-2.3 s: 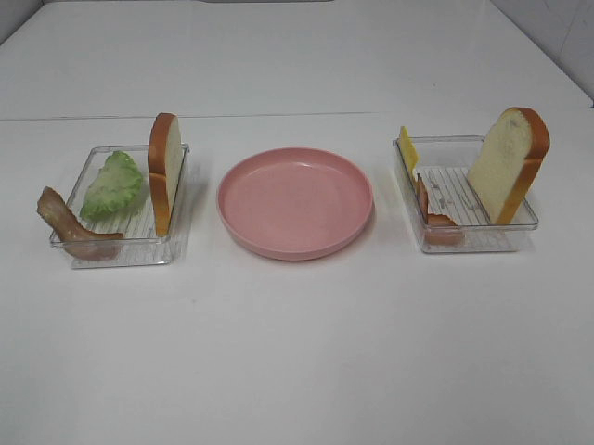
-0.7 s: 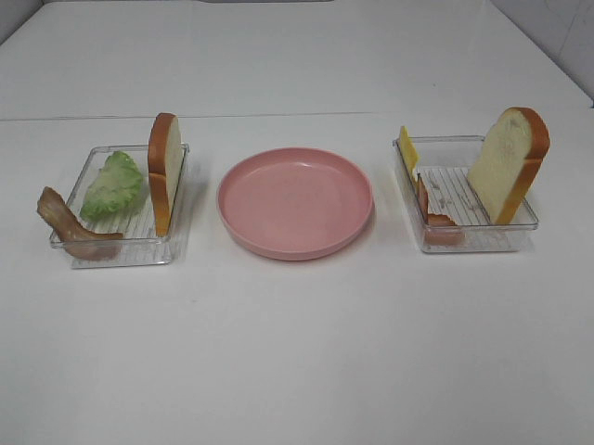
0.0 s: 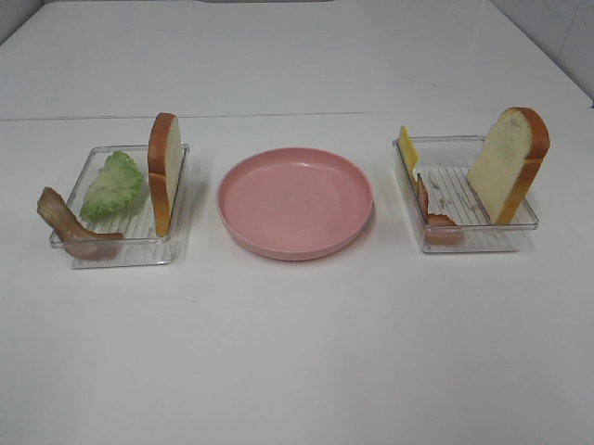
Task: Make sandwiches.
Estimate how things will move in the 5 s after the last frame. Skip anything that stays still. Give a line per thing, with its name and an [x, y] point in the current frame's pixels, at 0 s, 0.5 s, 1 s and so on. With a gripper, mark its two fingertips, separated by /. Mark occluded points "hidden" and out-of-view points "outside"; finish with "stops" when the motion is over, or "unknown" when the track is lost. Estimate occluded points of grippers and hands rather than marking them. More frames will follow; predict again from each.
bread slice: [164, 173] [164, 173] [164, 173] [164, 173] [164, 173] [164, 173] [164, 173] [164, 173] [159, 162] [154, 149] [168, 124]
black robot gripper: outside outside outside outside [66, 90]/[146, 91] [112, 132]/[186, 140] [125, 141]/[193, 147] [133, 150]/[193, 155] [132, 132]/[177, 139] [132, 112]/[162, 120] [143, 88]/[170, 96]

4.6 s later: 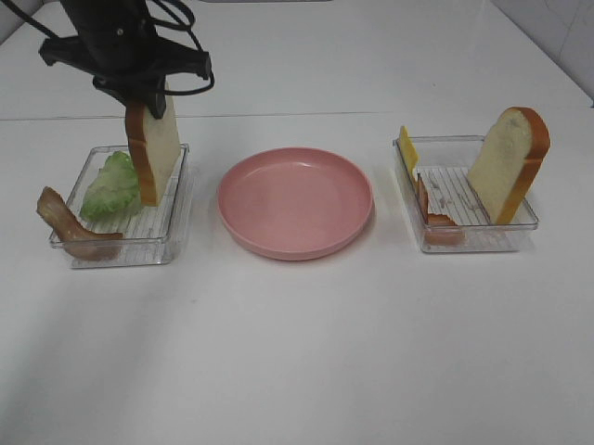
bread slice: [153, 146] [180, 127] [236, 141] [293, 155] [310, 170] [306, 187] [296, 192] [289, 202] stops
black robot gripper: [132, 108]/[159, 117] [153, 92]/[181, 99] [206, 114]/[231, 115] [259, 135]/[281, 130] [274, 151]/[300, 141] [270, 164]/[302, 149] [251, 172]/[293, 157] [216, 157]/[267, 153] [151, 143]/[209, 148] [104, 144]/[163, 151] [91, 158]/[149, 161]

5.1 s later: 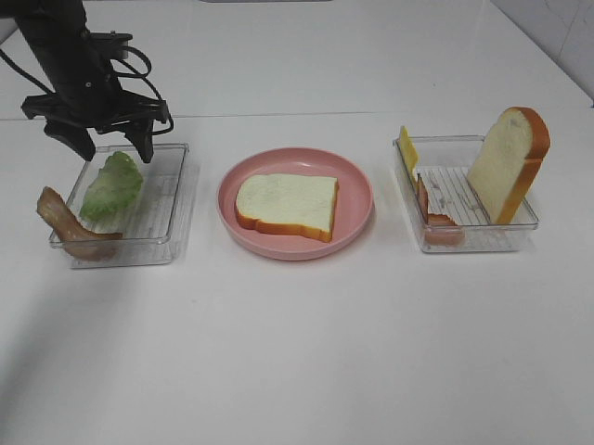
green lettuce leaf: [113, 186] [113, 197] [113, 202] [114, 201] [115, 197] [115, 196] [115, 196] [115, 197] stops
black robot gripper: [89, 159]/[148, 162] [101, 185]/[156, 187] [108, 193]/[137, 195] [110, 189]/[117, 190] [102, 175]/[107, 175] [84, 160]/[108, 166] [103, 156]/[137, 176] [98, 175]/[132, 202] [88, 191]/[119, 220] [90, 188]/[119, 218] [97, 184]/[122, 215]

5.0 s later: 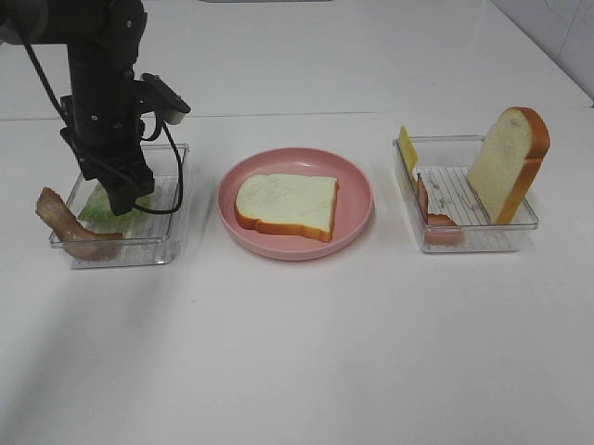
green lettuce leaf: [115, 201] [115, 203] [115, 203] [115, 200] [119, 189] [128, 144] [199, 142] [270, 140] [297, 175] [315, 163] [324, 172]
black robot gripper: [97, 184]/[122, 215] [97, 191]/[117, 220] [108, 202]/[123, 222] [109, 211]/[114, 219] [106, 192]/[110, 195] [115, 139]/[119, 143] [188, 140]/[192, 141] [261, 141]/[266, 139] [292, 176]/[298, 171] [310, 169]/[316, 163] [317, 178]/[323, 171]

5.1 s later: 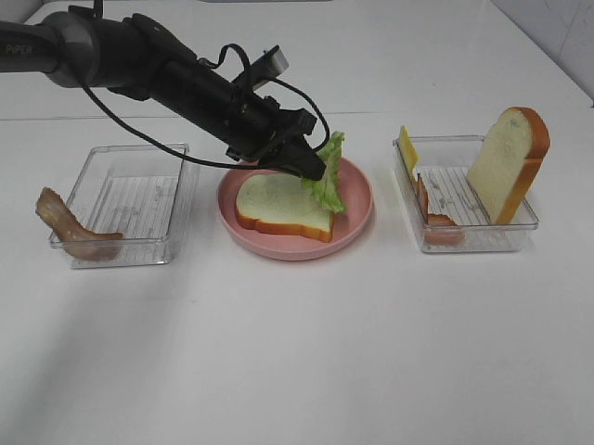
green lettuce leaf: [325, 173] [310, 189] [299, 196] stops
black robot gripper: [317, 179]/[324, 172] [295, 192]/[304, 188] [256, 182]/[285, 184] [177, 125]/[228, 134] [101, 102]/[160, 114] [38, 129]/[101, 141] [1, 173]/[65, 184] [3, 203]/[68, 209] [5, 199]/[59, 206] [26, 206]/[58, 211] [46, 213]/[58, 216]

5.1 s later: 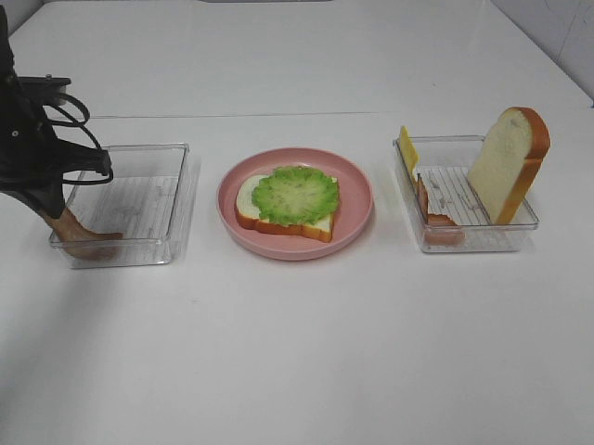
bacon strip: [73, 229] [100, 187] [137, 145] [244, 126] [311, 157] [303, 176] [289, 193] [287, 199] stops
black robot gripper: [49, 214]/[58, 217] [81, 171]/[89, 172] [125, 127]/[132, 126] [243, 105]/[250, 100] [302, 142]/[309, 136] [275, 172]/[288, 164] [245, 180]/[278, 165] [193, 96]/[253, 89] outside outside outside

